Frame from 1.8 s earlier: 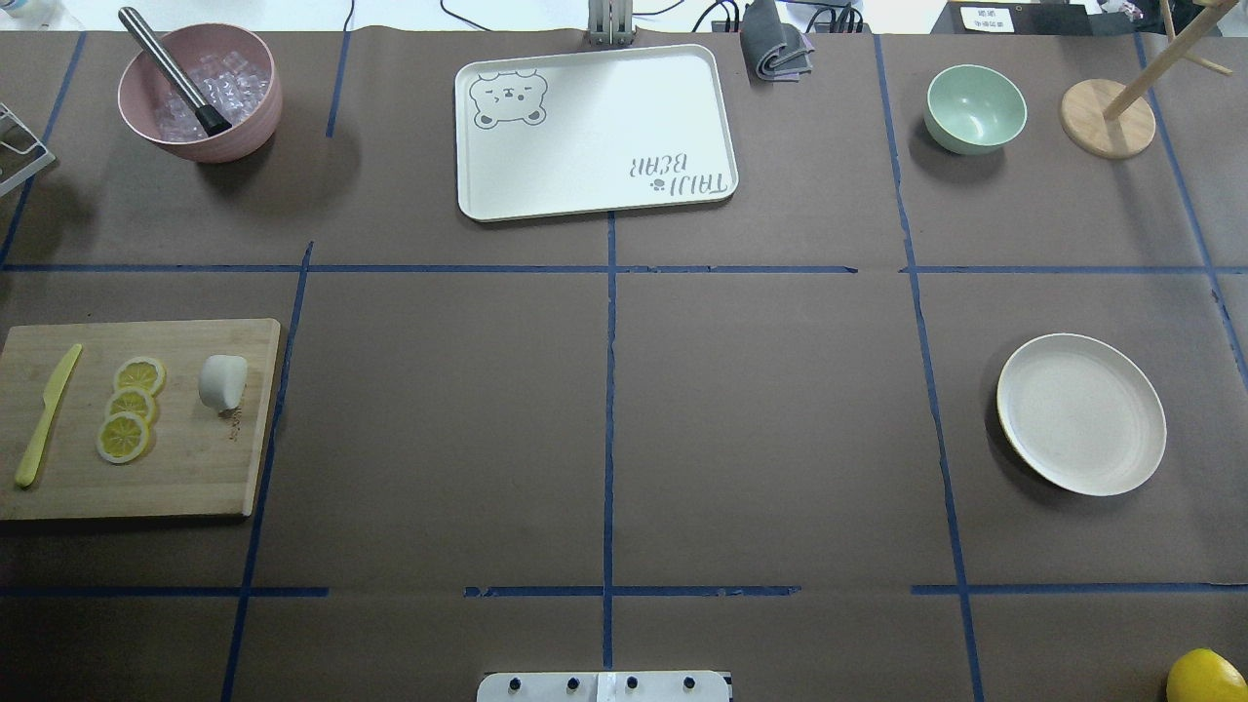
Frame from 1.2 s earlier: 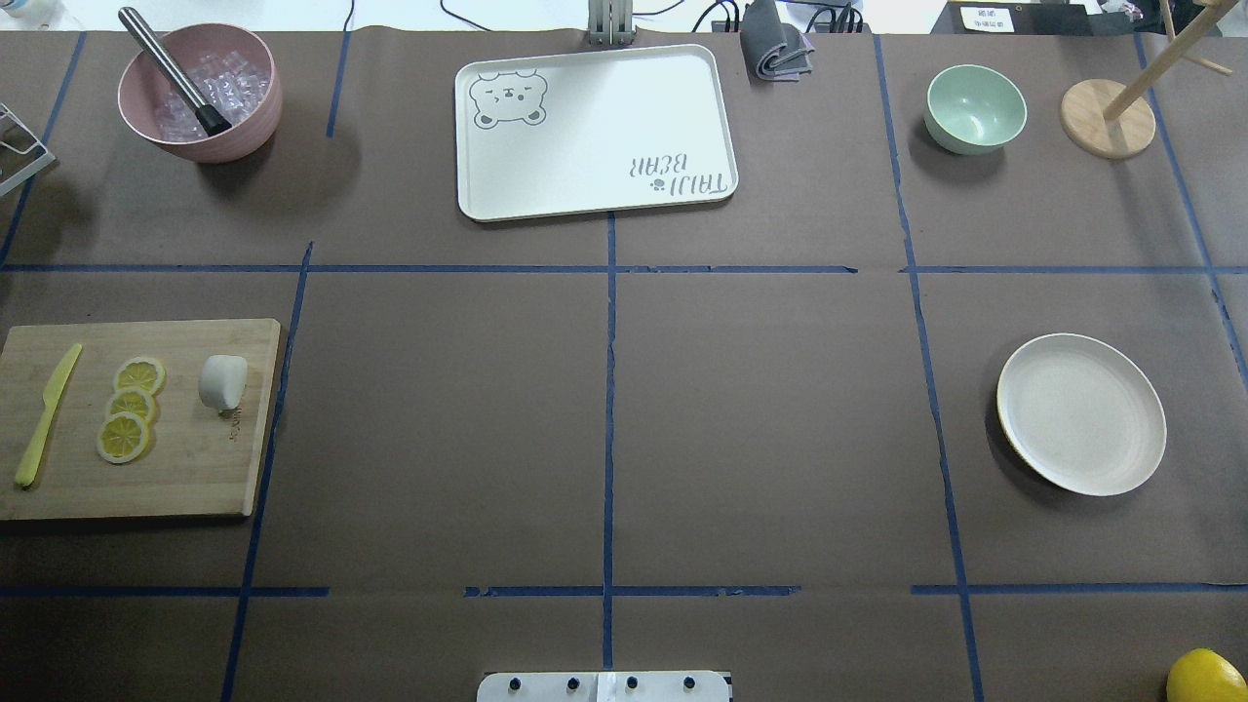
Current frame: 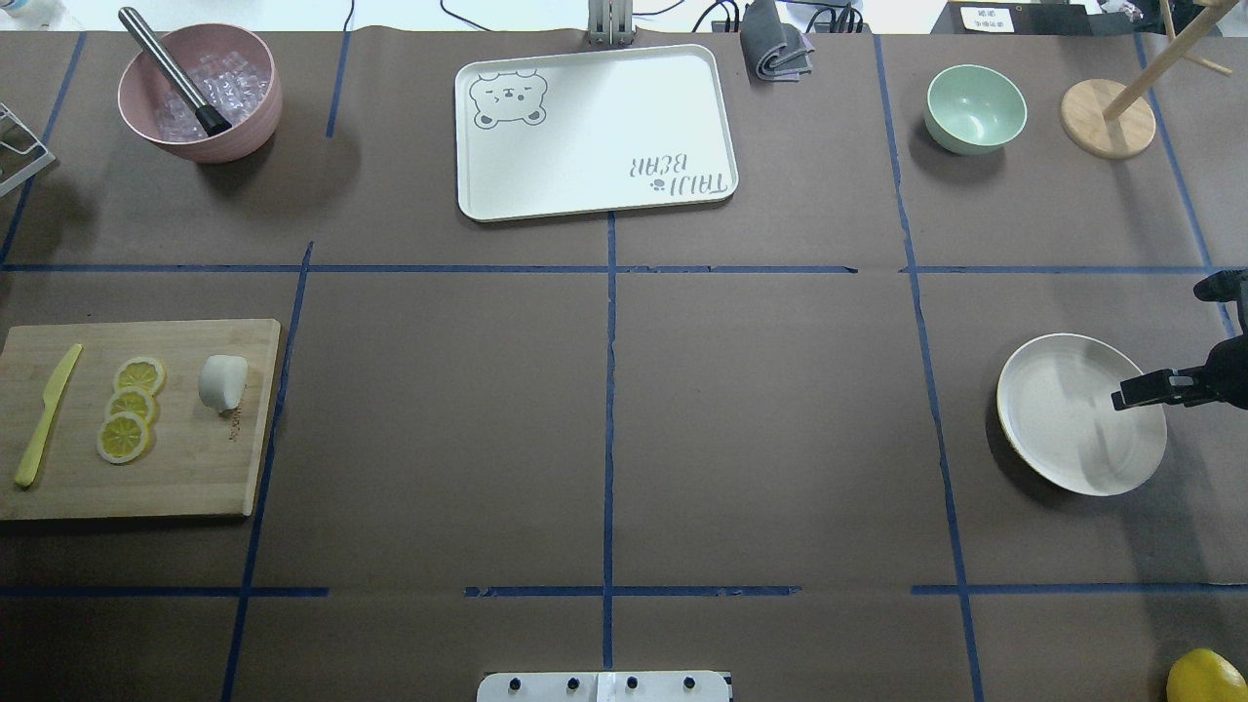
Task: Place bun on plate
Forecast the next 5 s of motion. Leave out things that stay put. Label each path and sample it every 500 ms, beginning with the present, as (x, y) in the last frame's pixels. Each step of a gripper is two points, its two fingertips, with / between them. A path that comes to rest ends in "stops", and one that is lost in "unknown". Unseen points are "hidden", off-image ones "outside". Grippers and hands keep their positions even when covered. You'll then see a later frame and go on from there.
round white plate: (1080, 413) (1080, 413) (1071, 412) (1004, 380) (805, 328) (716, 338) (648, 360) (605, 374) stops
robot's right gripper: (1117, 401)/(1182, 398) (1129, 409)/(1172, 407) (1141, 408)/(1148, 408) (1084, 375)/(1087, 375) (888, 331)/(891, 332) (713, 359)/(717, 360) (681, 388)/(687, 390) (718, 338)/(761, 352) (892, 264)/(967, 265) (1162, 247)/(1237, 225) outside

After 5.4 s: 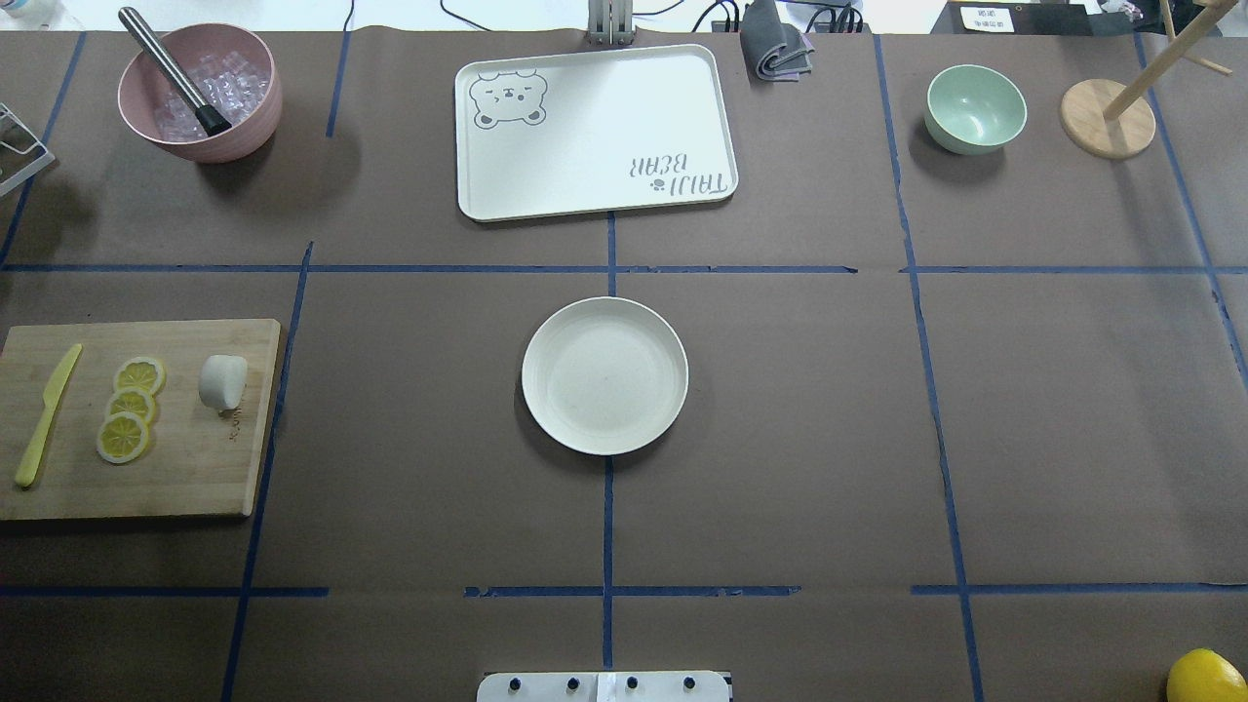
white bun: (222, 382) (222, 382) (222, 382) (231, 377) (242, 370) (255, 363) (451, 363) (552, 379) (622, 394) stops
robot's left gripper: outside (25, 302)/(101, 314) (146, 347)/(219, 357) (195, 358)/(263, 369) (216, 370)/(250, 376) (266, 351)/(281, 353) (440, 346)/(457, 344) (604, 378)/(621, 373) (607, 389)/(634, 380) (579, 384)/(649, 369) (421, 362)/(500, 365)

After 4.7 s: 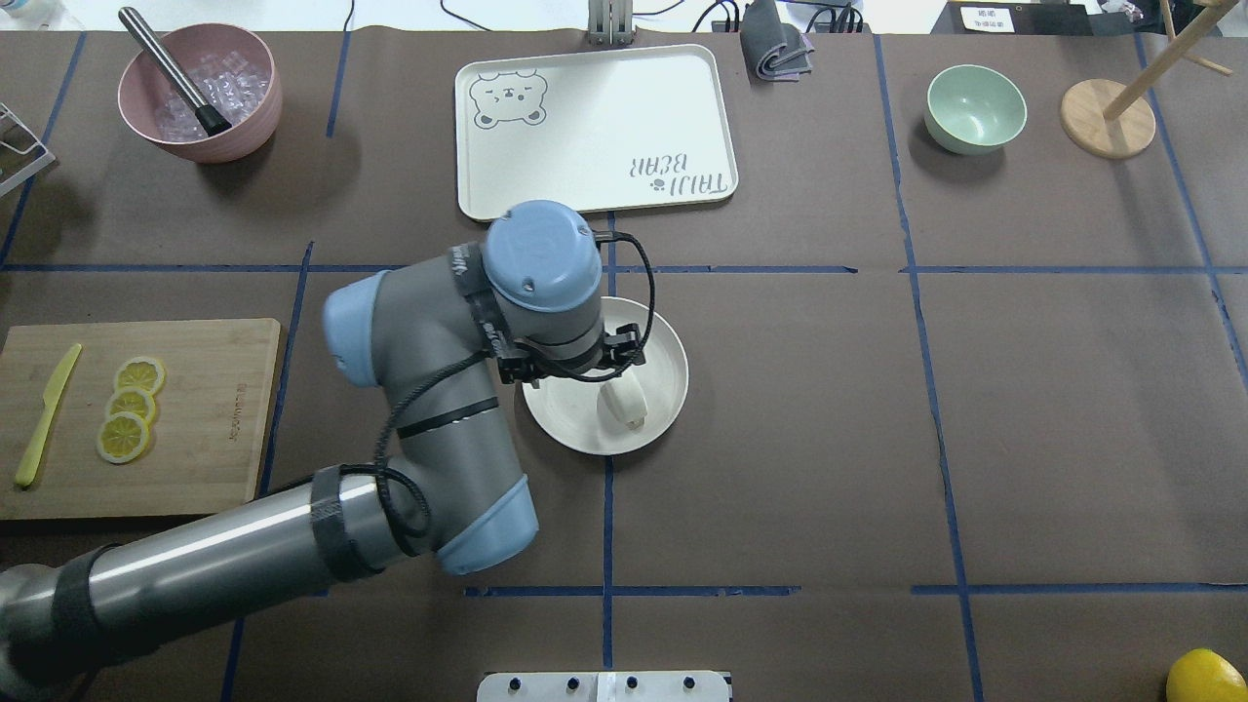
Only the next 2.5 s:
robot's left gripper: (532, 378)/(607, 369) (309, 342)/(387, 354) outside/(45, 310) outside outside outside

